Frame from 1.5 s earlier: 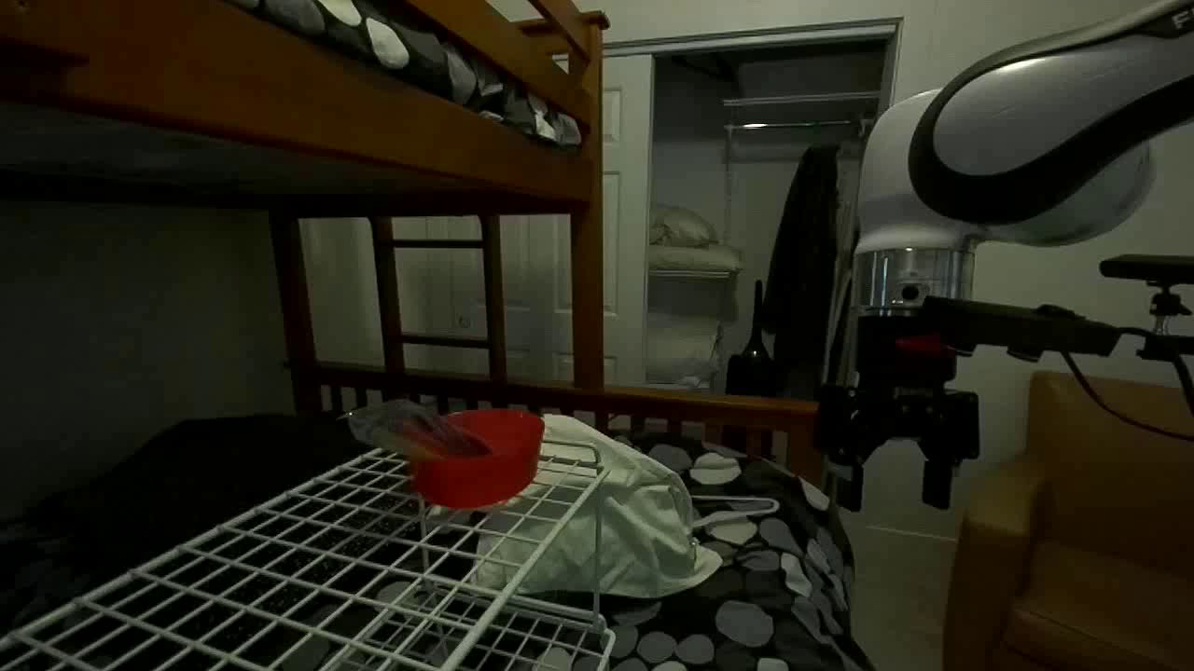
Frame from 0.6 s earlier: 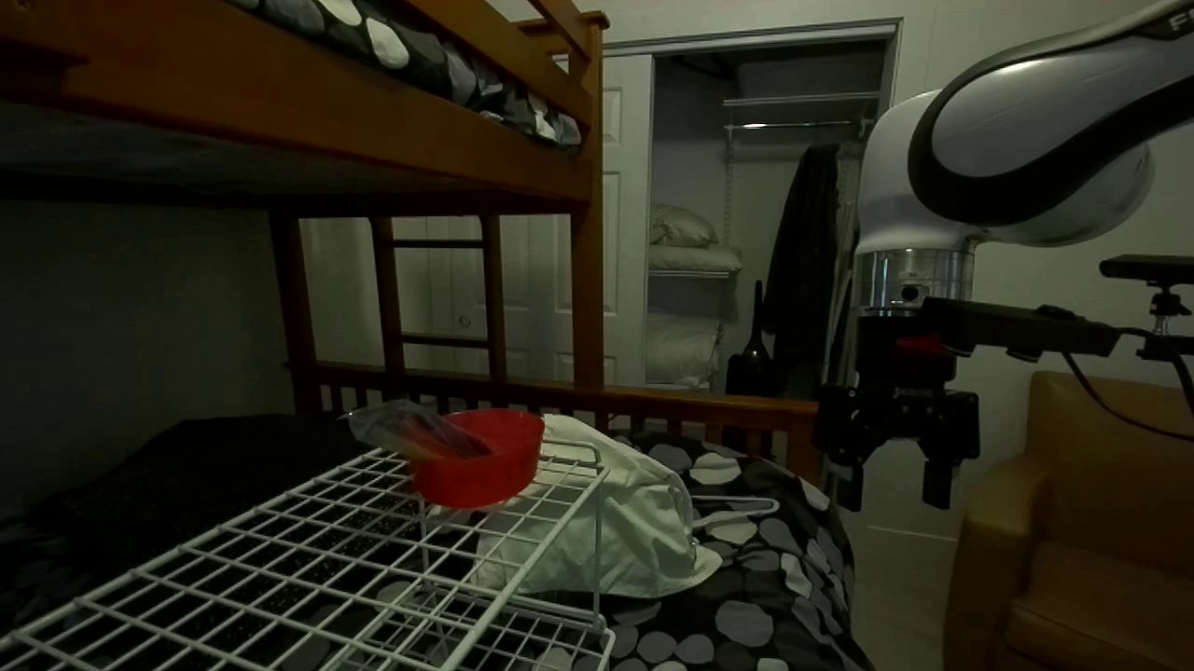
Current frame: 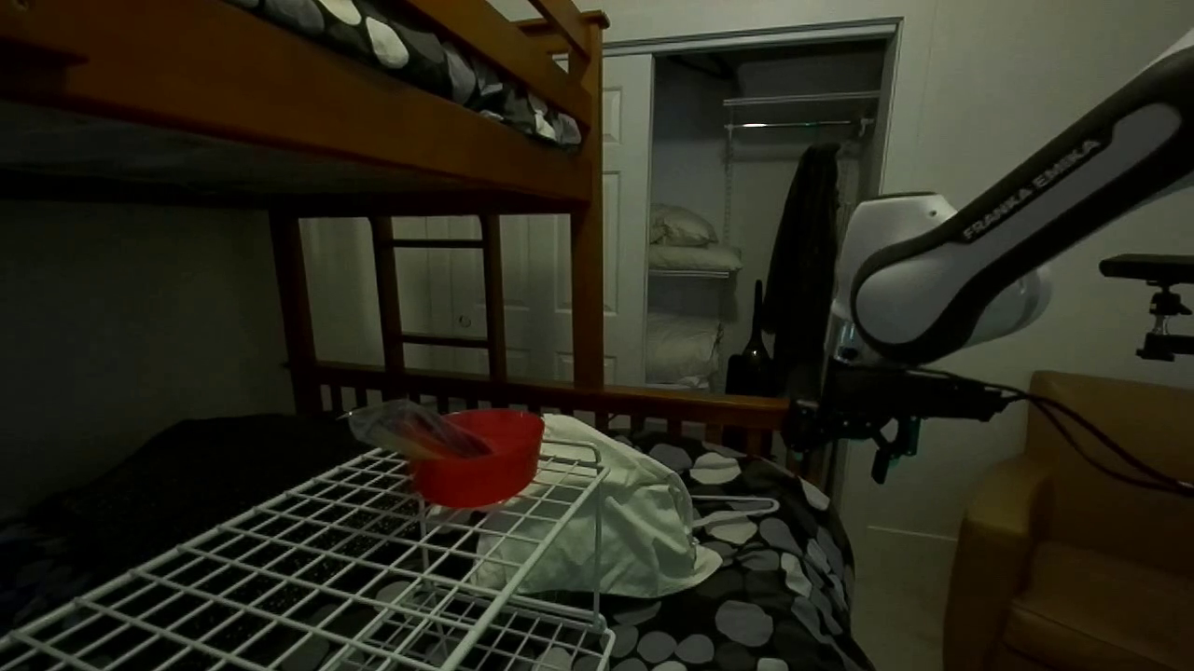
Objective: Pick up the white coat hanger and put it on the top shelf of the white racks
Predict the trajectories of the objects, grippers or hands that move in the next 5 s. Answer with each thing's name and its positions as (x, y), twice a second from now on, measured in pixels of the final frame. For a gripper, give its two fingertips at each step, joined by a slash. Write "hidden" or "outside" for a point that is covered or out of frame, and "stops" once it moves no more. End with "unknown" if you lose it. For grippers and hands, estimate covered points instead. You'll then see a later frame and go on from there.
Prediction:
gripper: (874, 478)/(805, 476) (868, 519)/(802, 510) (854, 513)/(791, 499) (797, 523)/(750, 499) (750, 522)/(710, 494) (724, 516)/(696, 478) (704, 531)/(679, 491) (712, 533)/(686, 493) (702, 538)/(676, 497) (702, 544)/(678, 505) (679, 520)/(671, 503)

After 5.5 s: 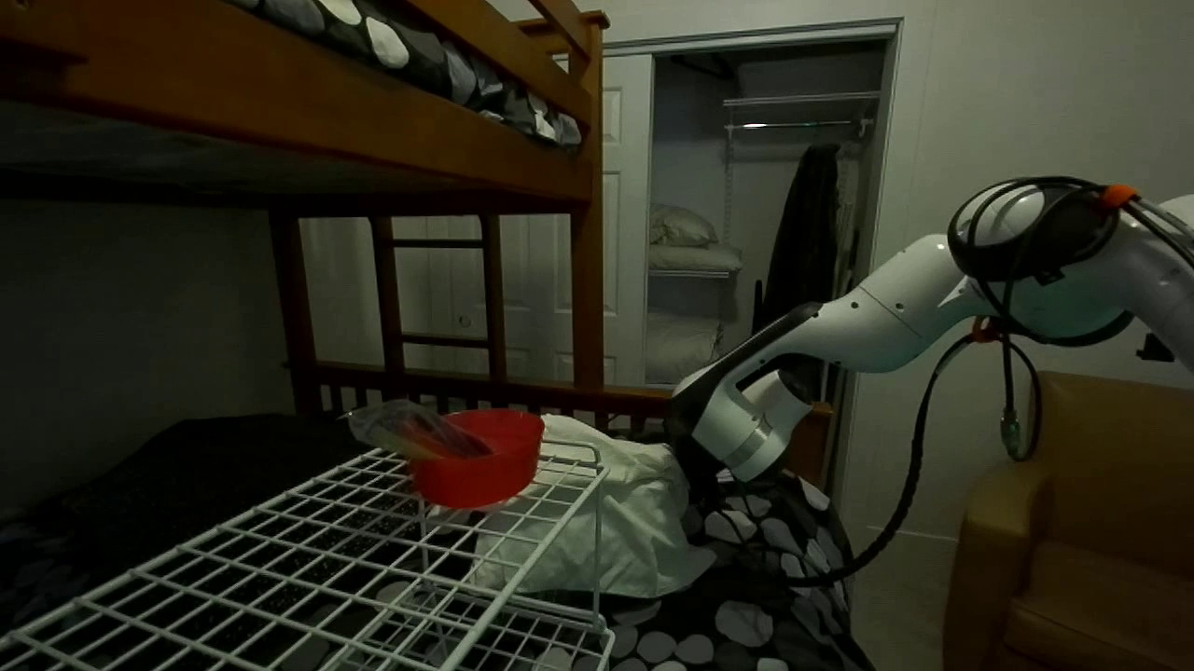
white coat hanger: (685, 492) (687, 453) (724, 391) (714, 302) (672, 277) (606, 276) (600, 275) (607, 272) (615, 276) (595, 309) (581, 390)
gripper: (665, 489)/(664, 487) (704, 450)/(703, 448) (761, 374)/(759, 372) (750, 297)/(748, 295) (723, 274)/(721, 272) (661, 282)/(659, 278) (651, 284)/(649, 280) (622, 277)/(621, 272) (598, 269)/(598, 264) (561, 310)/(560, 304) (572, 364)/(571, 360)

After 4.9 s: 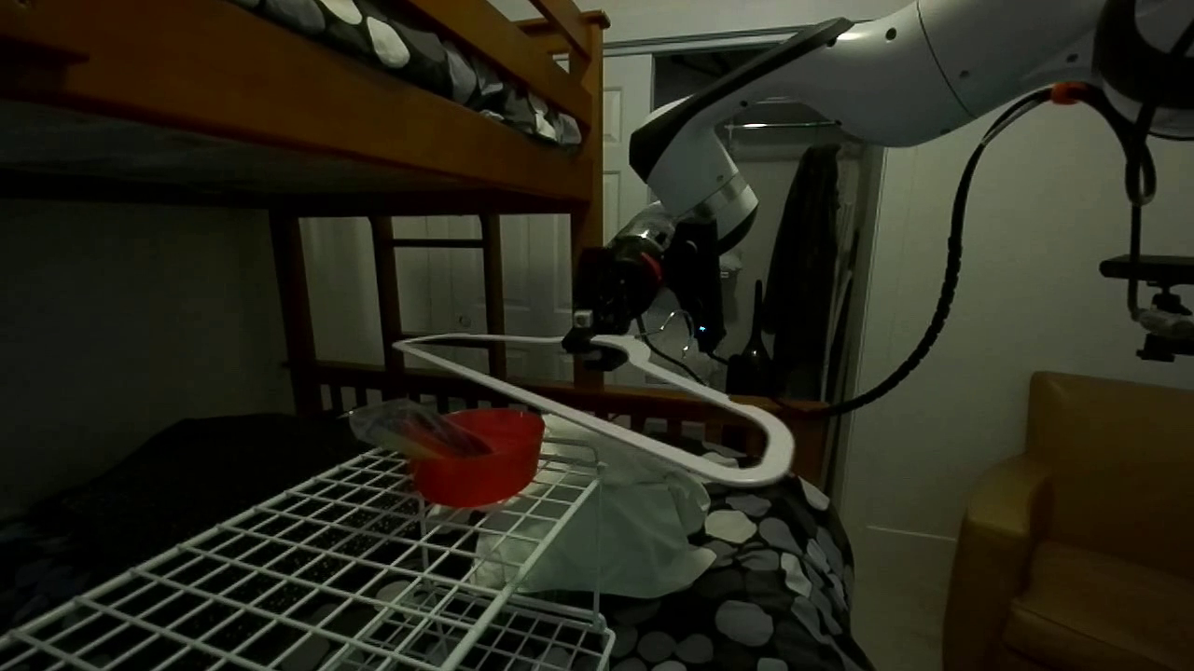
white coat hanger: (586, 388) (549, 407) (524, 416) (513, 399) (505, 375) (469, 405) (462, 460) (483, 473) (490, 493) (493, 510) (496, 522)
gripper: (577, 360)/(576, 356) (545, 377)/(544, 373) (527, 388)/(525, 384) (514, 368)/(512, 363) (502, 327)/(501, 322) (464, 356)/(462, 351) (460, 396)/(458, 392) (493, 406)/(490, 403) (488, 401)/(486, 398) (549, 395)/(524, 363) (638, 380)/(597, 352)

